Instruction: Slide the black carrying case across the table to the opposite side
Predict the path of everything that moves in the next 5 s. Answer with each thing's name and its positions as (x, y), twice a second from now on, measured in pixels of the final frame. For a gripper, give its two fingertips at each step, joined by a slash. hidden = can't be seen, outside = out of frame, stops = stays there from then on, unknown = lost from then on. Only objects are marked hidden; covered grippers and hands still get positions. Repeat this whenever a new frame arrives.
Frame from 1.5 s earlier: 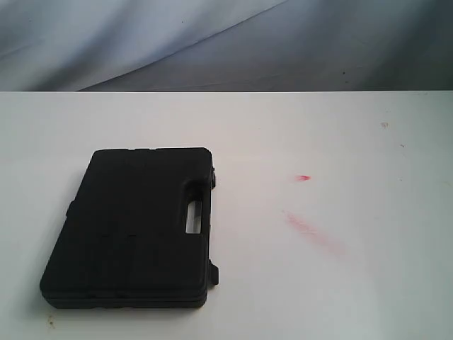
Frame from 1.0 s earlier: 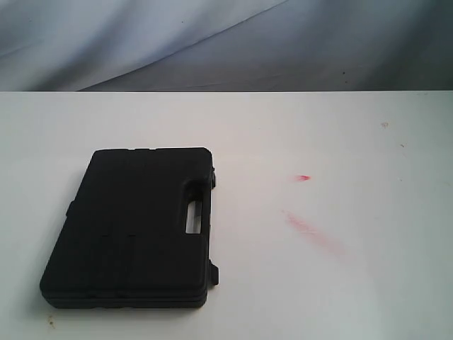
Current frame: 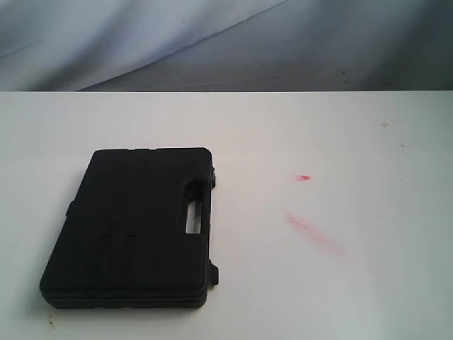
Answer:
robot's left gripper: outside outside outside outside outside outside (144, 202)/(144, 202) (195, 185)/(195, 185) (196, 209)/(196, 209) (192, 206)/(214, 205) (196, 207)/(218, 204)

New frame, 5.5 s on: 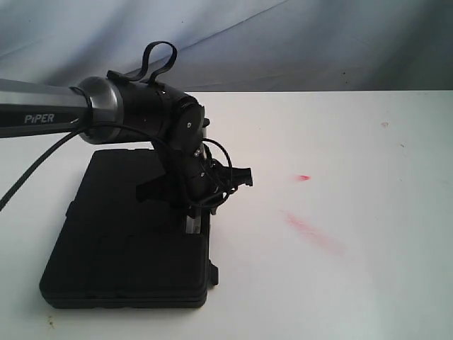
black carrying case: (134, 228) (134, 228) (136, 228) (170, 226) (204, 223) (207, 223) (209, 222) (213, 221) stops
robot's left gripper: (197, 216)/(218, 213) (197, 222)/(217, 219) (208, 222)/(218, 221) (254, 219)/(264, 219) (268, 216)/(278, 216) (271, 216)/(281, 215) (273, 215)/(283, 215) (277, 214)/(287, 213) (272, 212)/(294, 211) (263, 176)/(286, 177) (283, 81)/(289, 83)

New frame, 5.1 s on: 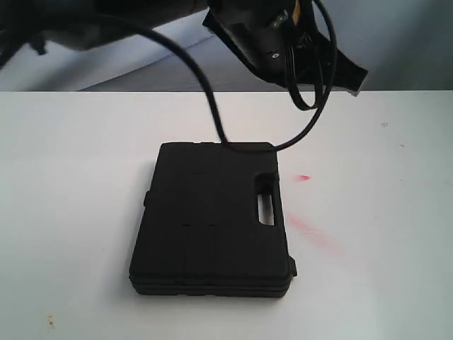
robot's left gripper: (295, 79)/(296, 80) (217, 106)/(217, 106) (94, 124)/(94, 124) (87, 126)/(87, 126) outside outside outside outside outside stops

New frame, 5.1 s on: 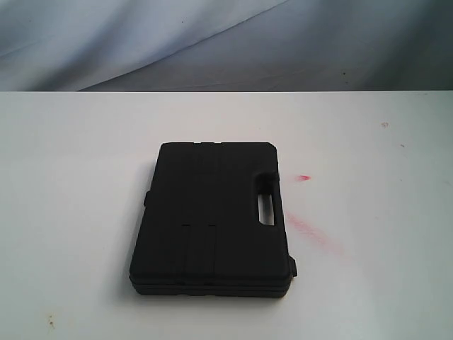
robot's right gripper: outside outside outside outside outside (402, 145)/(402, 145) (303, 169)/(303, 169) (287, 166)/(287, 166) (275, 188)/(282, 187) (260, 196)/(288, 196) (261, 208)/(286, 207)

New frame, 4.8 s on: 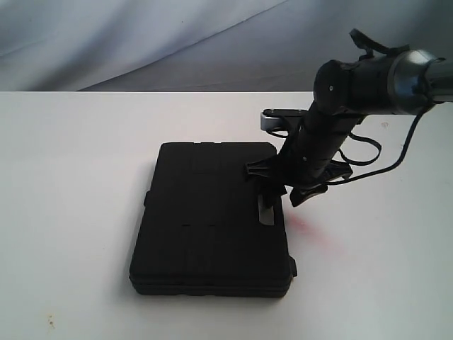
black carrying case: (213, 221) (213, 221) (213, 221) (232, 227) (312, 224) (340, 222) (351, 220) (357, 219) (355, 219) (350, 219) (349, 219)
robot's right gripper: (264, 205)/(290, 204) (263, 209)/(284, 208) (265, 214)/(282, 213) (280, 215)/(291, 214) (355, 215)/(366, 215) (399, 213)/(410, 213) (407, 212)/(418, 211) (408, 212)/(419, 211) (405, 213)/(416, 212) (395, 212)/(406, 212) (394, 211)/(405, 211)

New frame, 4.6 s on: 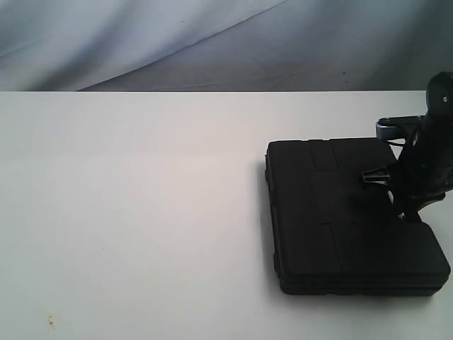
robot's right gripper: (394, 212)/(405, 212) (394, 211)/(405, 211) (393, 210)/(404, 210) (389, 193)/(409, 193) (426, 63)/(428, 63) outside outside outside outside outside outside

